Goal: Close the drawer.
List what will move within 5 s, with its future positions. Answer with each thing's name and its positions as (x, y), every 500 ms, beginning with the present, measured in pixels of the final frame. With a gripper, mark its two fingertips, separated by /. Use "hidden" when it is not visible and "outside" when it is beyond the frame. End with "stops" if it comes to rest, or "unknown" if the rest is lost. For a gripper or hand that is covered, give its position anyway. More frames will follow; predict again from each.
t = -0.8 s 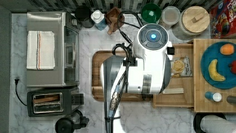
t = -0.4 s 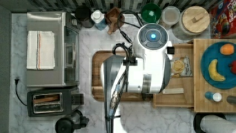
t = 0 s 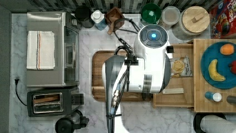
wooden drawer with black handle: (174, 75) (174, 75) (174, 75) (174, 75) (174, 75) (174, 75) (178, 75) (186, 75) (195, 75) (203, 75) (205, 75)
robot gripper: (139, 54)/(147, 53) (131, 60)/(138, 57) (123, 65)/(129, 61) (123, 67)/(128, 63) (128, 68)/(133, 64) (134, 69)/(137, 64) (141, 70)/(144, 65) (151, 69)/(153, 64) (161, 69)/(163, 64) (169, 68)/(171, 64) (172, 68)/(174, 63)

